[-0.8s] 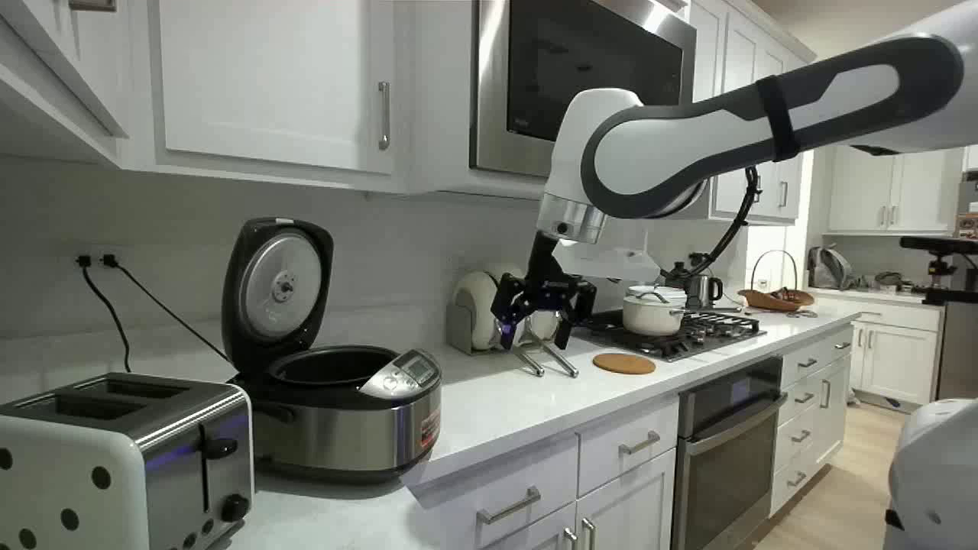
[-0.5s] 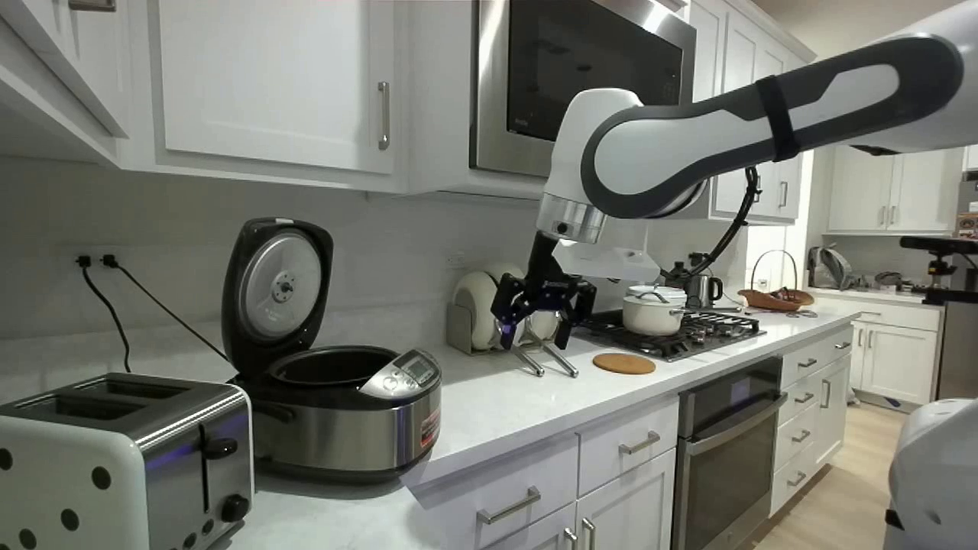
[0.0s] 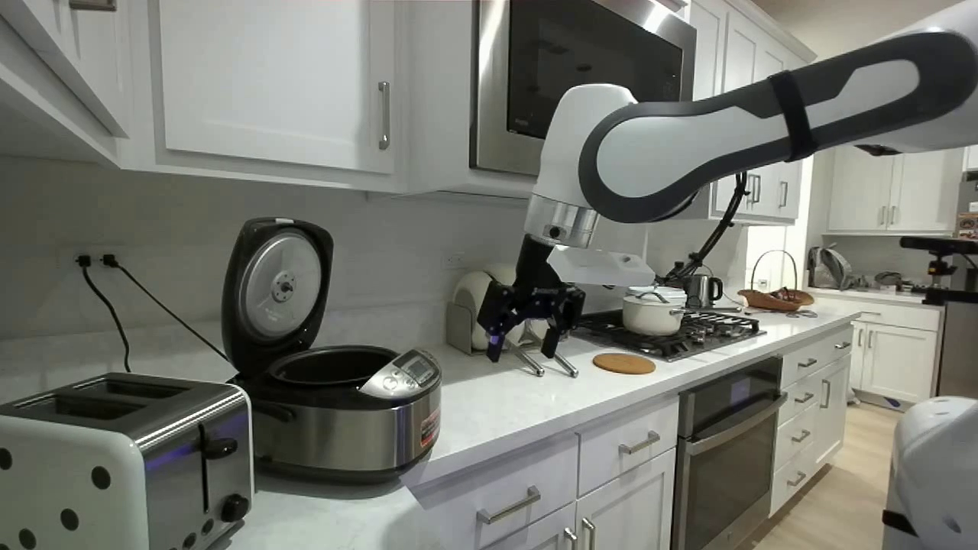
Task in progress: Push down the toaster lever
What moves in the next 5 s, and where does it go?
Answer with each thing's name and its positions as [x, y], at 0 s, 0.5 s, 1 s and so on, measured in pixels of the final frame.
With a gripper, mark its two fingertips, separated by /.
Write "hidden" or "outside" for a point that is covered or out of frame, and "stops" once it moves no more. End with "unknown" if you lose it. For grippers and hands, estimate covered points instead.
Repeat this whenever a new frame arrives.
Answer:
gripper: [542, 355]/[492, 358] [491, 362]/[444, 373] [438, 375]/[394, 399] [383, 371]/[341, 406] [314, 395]/[281, 428] [260, 396]/[253, 402] [242, 403]/[242, 403] [233, 418]/[232, 418] [221, 428]/[220, 429] [220, 436]/[220, 437] [218, 443]/[217, 443]

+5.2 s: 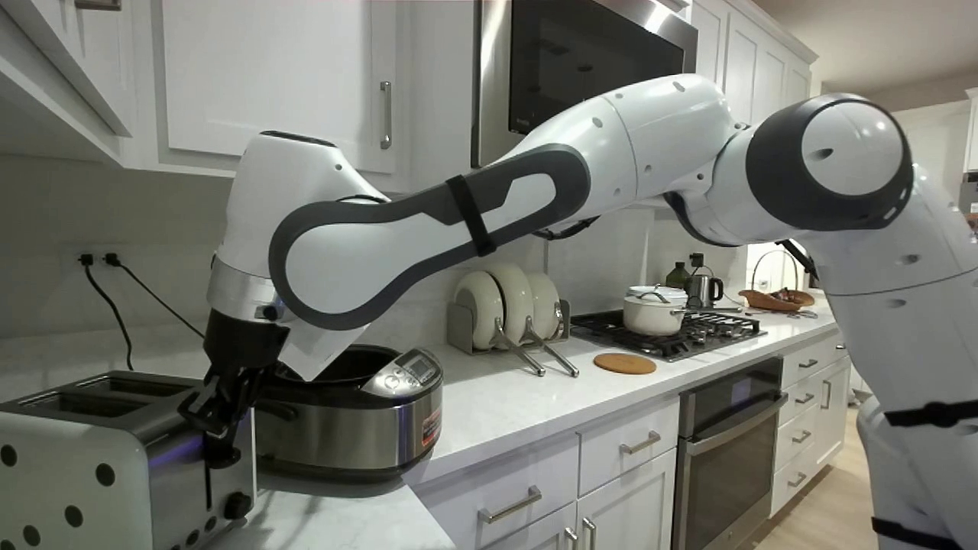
black toaster lever: [223, 457] [223, 477] [223, 489] [223, 496] stops
gripper: [218, 447]/[218, 447] [219, 466]/[218, 467] [219, 478]/[219, 478] [219, 490]/[219, 490] [219, 490]/[219, 491] [219, 493]/[219, 493] [221, 498]/[221, 498] [219, 495]/[218, 495] [192, 471]/[191, 472] [223, 409]/[222, 409] [292, 356]/[263, 376]

